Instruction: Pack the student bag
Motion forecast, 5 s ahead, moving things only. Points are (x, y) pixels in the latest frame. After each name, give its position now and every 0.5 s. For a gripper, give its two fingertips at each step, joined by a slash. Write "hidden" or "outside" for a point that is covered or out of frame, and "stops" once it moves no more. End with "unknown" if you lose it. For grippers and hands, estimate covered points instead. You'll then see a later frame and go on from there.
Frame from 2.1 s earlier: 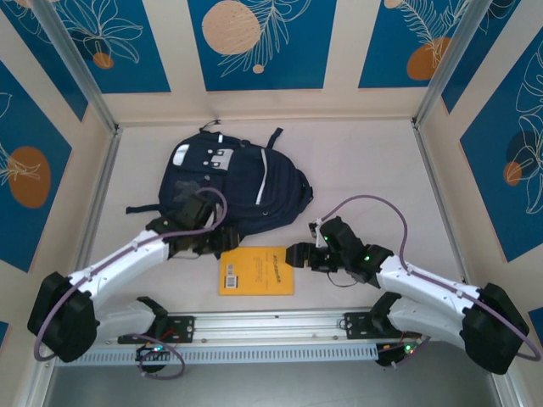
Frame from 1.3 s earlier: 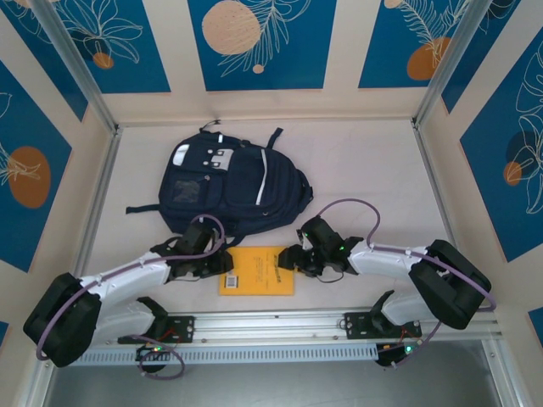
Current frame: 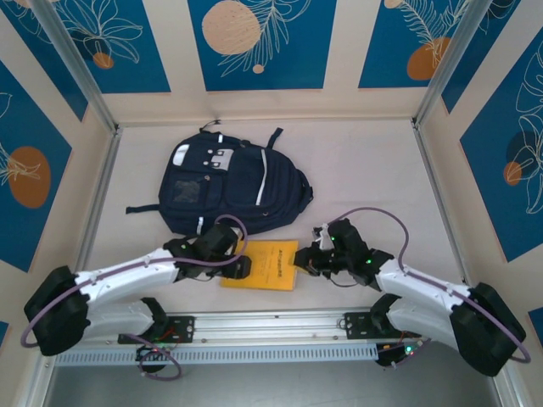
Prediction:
yellow book: (261, 265) (268, 262) (270, 258) (269, 255) (268, 251) (277, 238) (288, 222) (293, 214) (294, 210) (292, 225) (290, 239)
robot's left gripper: (229, 264)/(246, 267) (254, 258)/(270, 277) (272, 260)/(278, 286) (279, 262)/(281, 270) (271, 256)/(272, 259) (249, 235)/(252, 237) (267, 216)/(268, 215) (272, 211)/(273, 210) (272, 211)/(274, 208) (233, 217)/(238, 213) (236, 238)/(247, 235)
robot's right gripper: (291, 261)/(293, 262) (302, 261)/(303, 262) (303, 258)/(304, 260) (304, 254)/(304, 256) (312, 242)/(317, 254) (315, 244)/(320, 253) (310, 239)/(312, 250) (313, 228)/(310, 237) (318, 224)/(317, 224) (316, 233)/(316, 235) (312, 243)/(312, 245)

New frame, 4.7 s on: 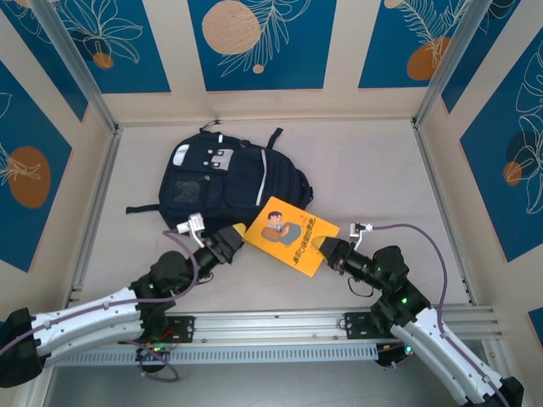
yellow book: (291, 237) (289, 240) (288, 239) (290, 236) (293, 233) (301, 234) (311, 239) (318, 246) (316, 250) (320, 247) (319, 237)
robot's left gripper: (237, 228)/(242, 225) (233, 241)/(246, 238) (248, 244)/(256, 239) (253, 237)/(253, 237) (259, 235)/(259, 234) (261, 237)/(261, 234) (240, 211)/(259, 209) (249, 159)/(274, 161) (255, 174)/(277, 178) (268, 178)/(268, 178) (251, 165)/(251, 165)
robot's right gripper: (314, 240)/(314, 241) (312, 243)/(312, 244) (312, 242)/(312, 243) (312, 238)/(312, 245) (313, 236)/(313, 239) (316, 237)/(316, 238) (329, 242)/(331, 244) (331, 247)/(333, 248) (330, 251)/(332, 252) (333, 250)/(336, 251) (336, 238)/(339, 240)

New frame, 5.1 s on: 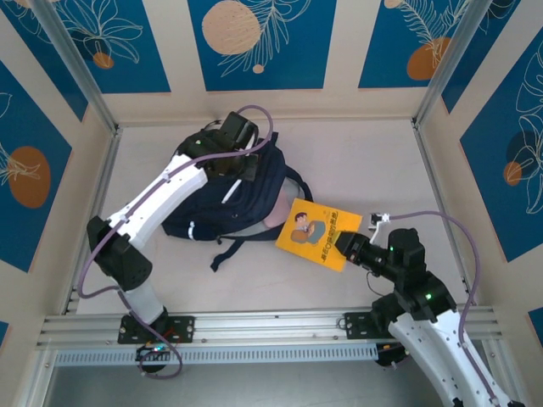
navy blue backpack: (232, 188) (236, 195) (238, 199) (239, 200) (239, 200) (239, 199) (238, 198) (238, 200) (240, 201) (243, 202) (246, 203)
yellow book: (318, 235) (304, 213) (281, 204) hidden hidden hidden hidden hidden hidden hidden hidden
robot's left gripper: (249, 168)/(249, 168) (249, 172)/(249, 172) (254, 174)/(254, 174) (257, 173)/(257, 173) (257, 172)/(257, 172) (253, 167)/(253, 167) (246, 164)/(246, 164) (250, 168)/(250, 168) (274, 188)/(274, 188) (284, 185)/(290, 184) (244, 183)/(262, 179)
robot's right gripper: (334, 235)/(336, 237) (317, 214)/(319, 216) (294, 205)/(296, 207) (273, 199)/(275, 202) (239, 192)/(241, 194) (228, 188)/(239, 198) (253, 184)/(263, 195) (292, 193)/(299, 199) (316, 231)/(322, 233) (314, 243)/(321, 245) (305, 251)/(313, 251)

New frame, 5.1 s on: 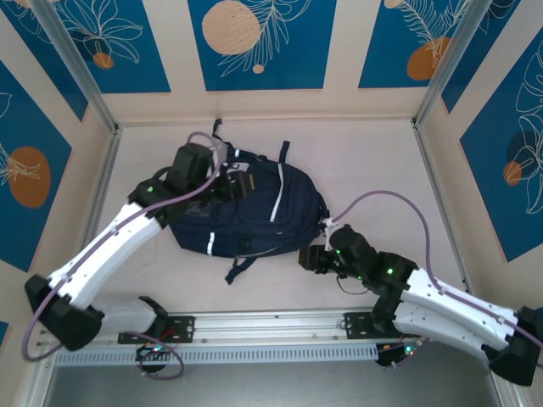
robot's left gripper: (231, 187)/(249, 183) (188, 233)/(207, 227) (188, 253)/(205, 247) (185, 255)/(201, 249) (187, 253)/(203, 246) (203, 236)/(217, 226) (201, 233)/(214, 224) (202, 234)/(213, 225) (201, 229)/(214, 219) (198, 223)/(213, 213) (202, 240)/(214, 228)
robot's right gripper: (299, 253)/(308, 252) (265, 271)/(278, 266) (238, 259)/(248, 257) (232, 262)/(240, 262) (252, 262)/(253, 262) (257, 259)/(257, 259) (264, 257)/(264, 257) (268, 256)/(269, 256) (273, 256)/(274, 256) (262, 254)/(263, 254) (264, 254)/(264, 254)

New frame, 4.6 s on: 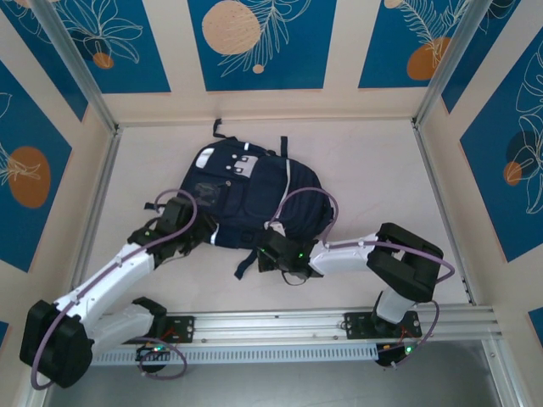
navy blue backpack: (254, 195) (253, 194) (253, 193) (252, 192) (252, 192) (250, 192) (247, 192) (237, 195) (228, 198) stops
robot's left gripper: (196, 237)/(211, 225) (206, 238)/(214, 230) (202, 225)/(203, 224) (203, 218)/(213, 208) (234, 228)/(242, 218) (239, 220)/(240, 219) (230, 218)/(230, 218) (211, 218)/(211, 218) (193, 229)/(200, 221) (212, 239)/(219, 231) (219, 228)/(226, 221)
robot's right gripper: (264, 254)/(264, 254) (265, 254)/(265, 254) (276, 252)/(277, 252) (275, 253)/(275, 253) (274, 253)/(274, 253) (274, 253)/(275, 253) (282, 251)/(282, 251) (269, 256)/(270, 256) (255, 262)/(255, 261) stops

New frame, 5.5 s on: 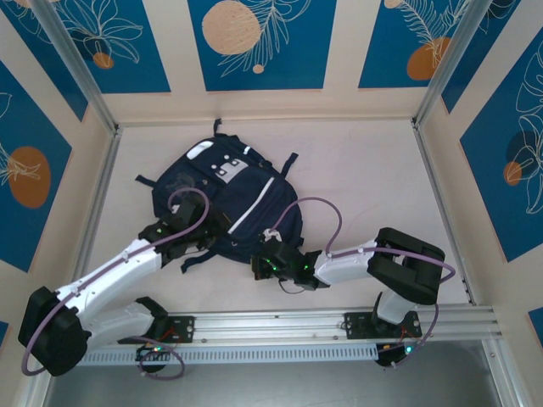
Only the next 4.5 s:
navy blue backpack: (228, 198) (228, 198) (228, 198) (228, 198) (228, 198) (229, 198) (229, 197) (229, 197) (246, 187) (255, 182)
robot's left gripper: (219, 229)/(226, 223) (215, 229)/(222, 222) (217, 233)/(225, 226) (223, 226)/(223, 226) (221, 226)/(221, 226) (221, 225)/(221, 225) (200, 231)/(215, 222) (185, 249)/(191, 244) (201, 210)/(215, 201) (214, 246)/(227, 233)
robot's right gripper: (255, 261)/(255, 261) (255, 261)/(255, 261) (255, 261)/(255, 261) (257, 261)/(257, 261) (266, 260)/(267, 260) (278, 253)/(278, 253) (280, 255)/(280, 255) (272, 259)/(272, 258) (252, 254)/(252, 254) (244, 252)/(244, 252)

